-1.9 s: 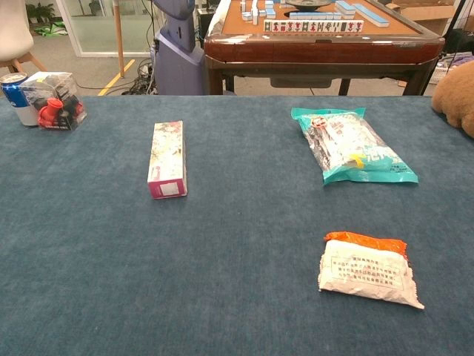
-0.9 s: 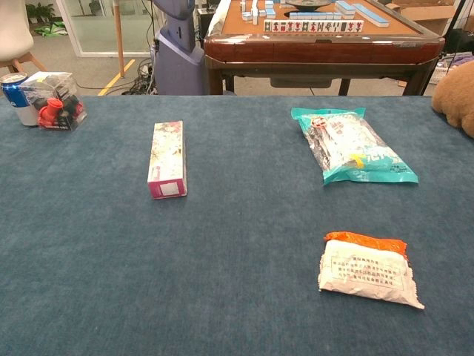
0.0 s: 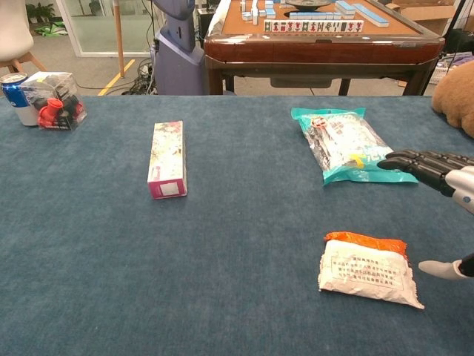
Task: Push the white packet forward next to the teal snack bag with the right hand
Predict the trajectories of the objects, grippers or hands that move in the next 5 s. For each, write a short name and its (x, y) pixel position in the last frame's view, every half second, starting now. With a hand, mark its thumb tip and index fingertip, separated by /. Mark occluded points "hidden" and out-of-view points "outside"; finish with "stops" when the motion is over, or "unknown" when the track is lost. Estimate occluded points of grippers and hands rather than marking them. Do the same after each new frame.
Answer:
white and orange packet: (367, 268) (367, 268) (366, 269) (363, 269) (363, 266) (362, 251) (355, 239) (354, 238) (354, 237) (344, 231) (330, 220)
right robot hand: (419, 266)/(378, 165) (405, 283)/(361, 185) (392, 291)/(349, 195) (379, 297)/(338, 199) (372, 296)/(332, 200) (379, 273)/(341, 182) (372, 252)/(336, 165) (389, 252)/(348, 166) (397, 259)/(354, 175) (382, 260)/(341, 178) (363, 248)/(327, 169)

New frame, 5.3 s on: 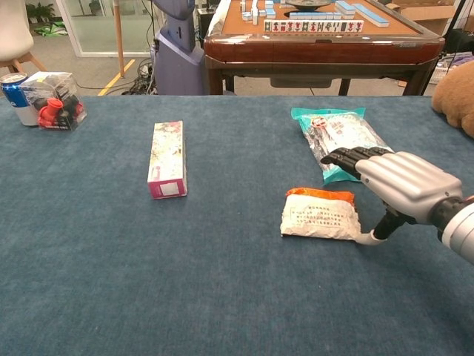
white and orange packet: (321, 214) (306, 204) (295, 194) (290, 188) (290, 186) (290, 186) (289, 186) (281, 181) (273, 175) (270, 173) (270, 173)
right robot hand: (355, 238)/(321, 161) (337, 226)/(307, 152) (316, 216)/(288, 145) (301, 210)/(274, 140) (308, 204)/(284, 134) (315, 200)/(292, 131) (312, 198)/(290, 133) (296, 195)/(277, 130) (282, 188)/(268, 123) (278, 176)/(265, 106) (348, 167)/(327, 81)

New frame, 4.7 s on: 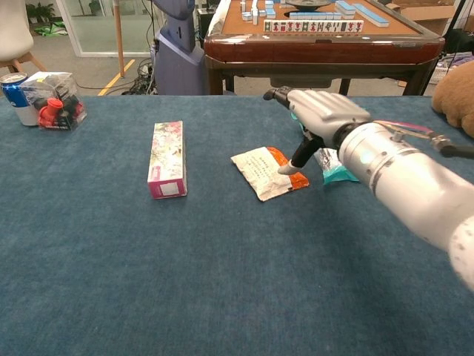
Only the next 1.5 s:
right robot hand: (278, 171)/(264, 97) (394, 164)/(369, 70) outside outside

